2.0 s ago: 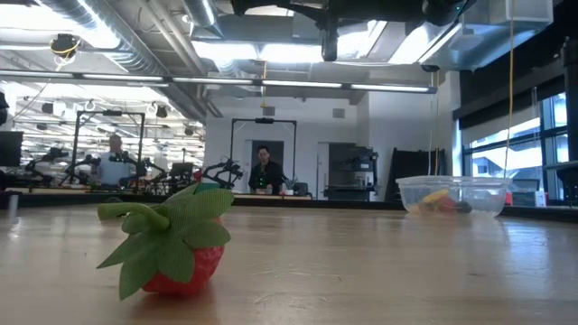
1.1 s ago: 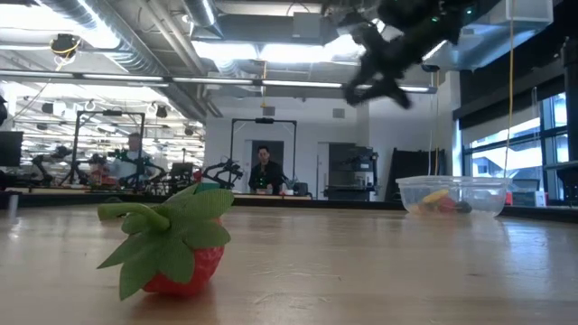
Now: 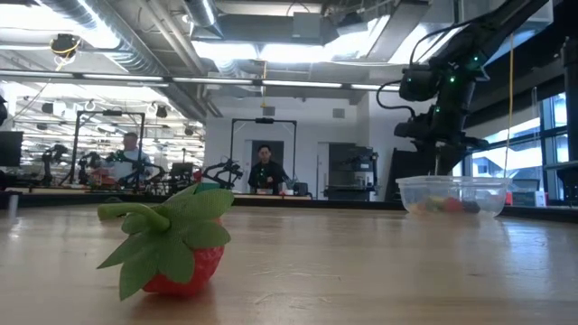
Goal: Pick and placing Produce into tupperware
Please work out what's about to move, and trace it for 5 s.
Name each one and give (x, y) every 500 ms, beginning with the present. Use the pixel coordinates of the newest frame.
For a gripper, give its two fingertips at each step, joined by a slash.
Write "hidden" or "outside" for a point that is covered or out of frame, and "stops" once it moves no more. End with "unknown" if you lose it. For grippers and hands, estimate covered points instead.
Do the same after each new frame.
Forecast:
dark green toy vegetable: (113, 207) (113, 207) (113, 207) (113, 207) (113, 207) (113, 207) (113, 207) (113, 207) (113, 207) (160, 152) (237, 61)
robot's left gripper: outside outside (203, 29)/(198, 10) (164, 124)/(155, 120) (147, 180)/(134, 183) (120, 201)/(103, 206) (129, 208)/(114, 213) (117, 217)/(102, 222) (112, 219)/(106, 221) (164, 183)/(159, 182) (252, 61)/(252, 57)
robot's right gripper: (424, 178)/(438, 180) (377, 137)/(395, 147) (338, 86)/(348, 103) (330, 73)/(341, 91) (329, 72)/(341, 92) (328, 69)/(341, 91) (327, 68)/(340, 90) (327, 68)/(340, 90) (327, 68)/(341, 91) (322, 53)/(337, 85) (314, 29)/(323, 64)

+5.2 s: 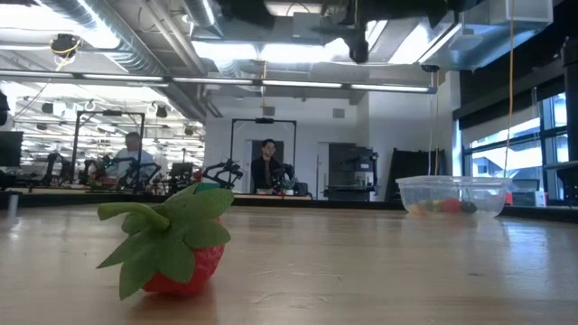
dark green toy vegetable: (268, 24) hidden hidden hidden hidden hidden (357, 92) (423, 151) (448, 178) (446, 201) (446, 202)
robot's left gripper: (271, 29)/(272, 26) (302, 4)/(304, 0) outside outside outside outside (281, 41)/(284, 25) (267, 52)/(272, 35) (267, 52)/(272, 35) (267, 52)/(272, 35) (269, 37)/(264, 6)
robot's right gripper: outside/(310, 31) outside/(307, 17) outside/(305, 6) outside outside outside/(309, 7) (345, 95)/(350, 104) (415, 162)/(424, 164) (431, 186)/(443, 188) (420, 181)/(438, 186) (369, 117)/(379, 133)

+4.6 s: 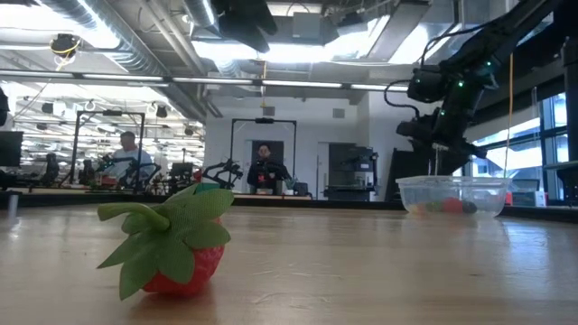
red toy strawberry with green leaves: (173, 242) (173, 242) (173, 242) (173, 242) (173, 242) (173, 242) (172, 244) (170, 235) (272, 105) (382, 92) (433, 155)
robot's left gripper: (267, 52)/(272, 35) (268, 31)/outside (216, 54)/(203, 28) outside outside outside outside outside outside outside outside
robot's right gripper: (416, 178)/(436, 183) (360, 99)/(365, 117) (342, 9)/(326, 37) outside/(233, 26) (251, 79)/(194, 101) (191, 209)/(135, 190) (197, 293)/(152, 254) (176, 269)/(166, 258) (241, 88)/(247, 100) (382, 89)/(391, 93) (425, 169)/(436, 171)

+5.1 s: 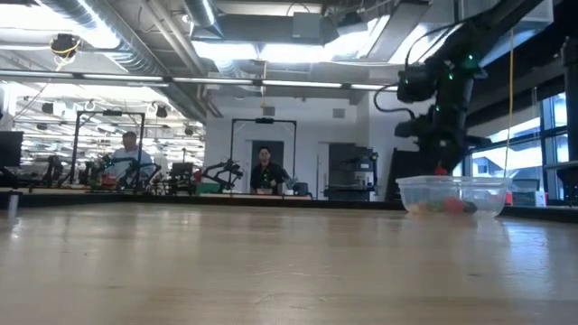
red toy strawberry with green leaves: (440, 170) (448, 190) (451, 198) stops
robot's left gripper: outside outside outside outside (135, 36)/(141, 18) (142, 75)/(154, 65) (142, 107)/(159, 101) (163, 105)/(163, 94) (161, 113)/(166, 105) stops
robot's right gripper: (429, 178)/(440, 179) (427, 183)/(447, 185) (389, 69)/(402, 81) (433, 29)/(438, 46) (439, 68)/(443, 82) (440, 85)/(445, 97) (439, 99)/(446, 110) stops

